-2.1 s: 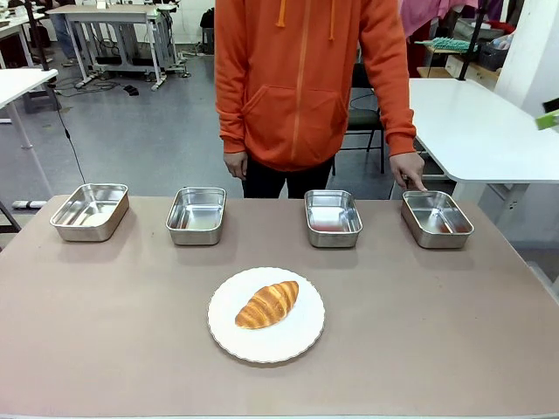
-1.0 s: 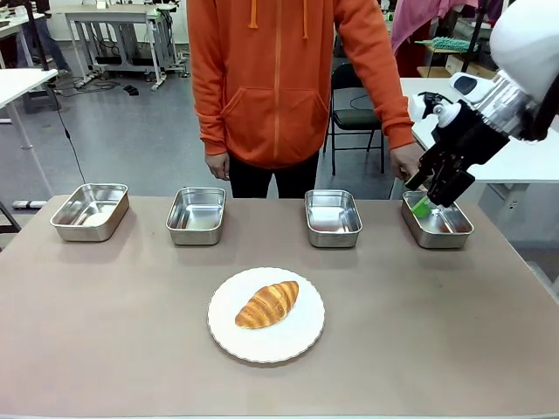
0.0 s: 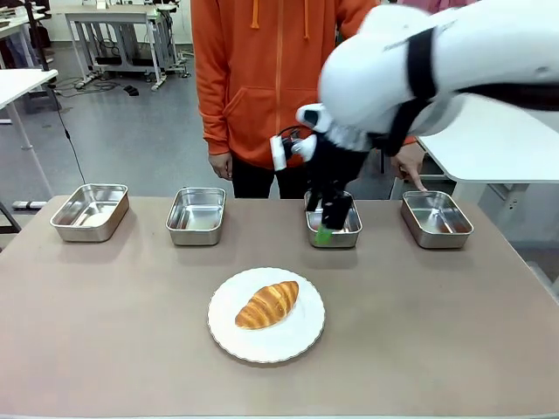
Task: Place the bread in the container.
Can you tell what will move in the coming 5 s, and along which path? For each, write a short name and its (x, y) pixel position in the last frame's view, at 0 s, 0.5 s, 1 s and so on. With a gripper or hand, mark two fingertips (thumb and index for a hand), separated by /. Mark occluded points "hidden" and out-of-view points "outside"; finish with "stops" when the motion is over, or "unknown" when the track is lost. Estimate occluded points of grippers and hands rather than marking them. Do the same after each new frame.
croissant bread: (267, 305) (267, 305) (267, 305) (267, 305) (267, 305) (267, 305) (267, 305) (267, 305) (266, 303) (269, 281) (286, 249)
robot's right gripper: (310, 215)/(318, 242) (277, 250)/(291, 277) (277, 250)/(291, 277) (261, 267)/(277, 299) (264, 274)/(284, 307) (260, 281)/(280, 314) (259, 291)/(280, 323) (261, 297)/(280, 324) (263, 302)/(274, 317) (263, 300)/(273, 315) (289, 243)/(294, 259)

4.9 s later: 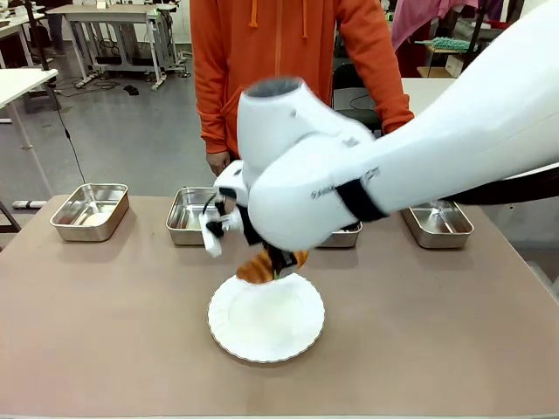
croissant bread: (272, 264) (360, 213) (402, 202) (423, 189) (437, 184) (440, 192) (439, 198) (443, 208) (442, 214) (439, 218) (436, 222)
robot's right gripper: (276, 258)/(282, 273) (362, 201)/(357, 214) (409, 207)/(396, 216) (411, 199)/(398, 207) (459, 175)/(444, 177) (441, 197)/(427, 197) (441, 200)/(426, 200) (445, 211)/(430, 212) (457, 205)/(427, 208) (460, 201)/(426, 204) (460, 201)/(425, 204)

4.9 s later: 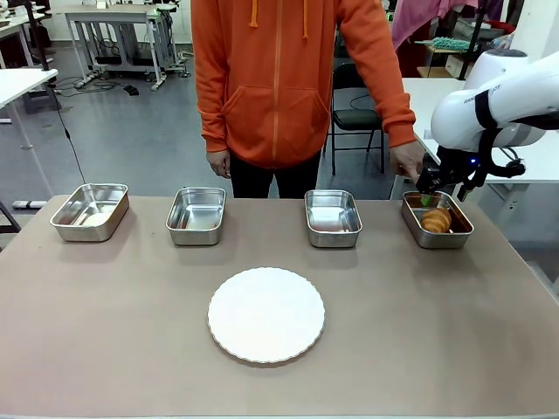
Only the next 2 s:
hand on the right: (401, 175)/(421, 188) (397, 181)/(422, 183) (363, 177)/(378, 180) (328, 173)/(330, 179) (326, 174)/(327, 179)
robot's right gripper: (460, 201)/(425, 204) (460, 201)/(425, 204) (453, 197)/(418, 199) (439, 210)/(396, 207) (443, 244)/(398, 245)

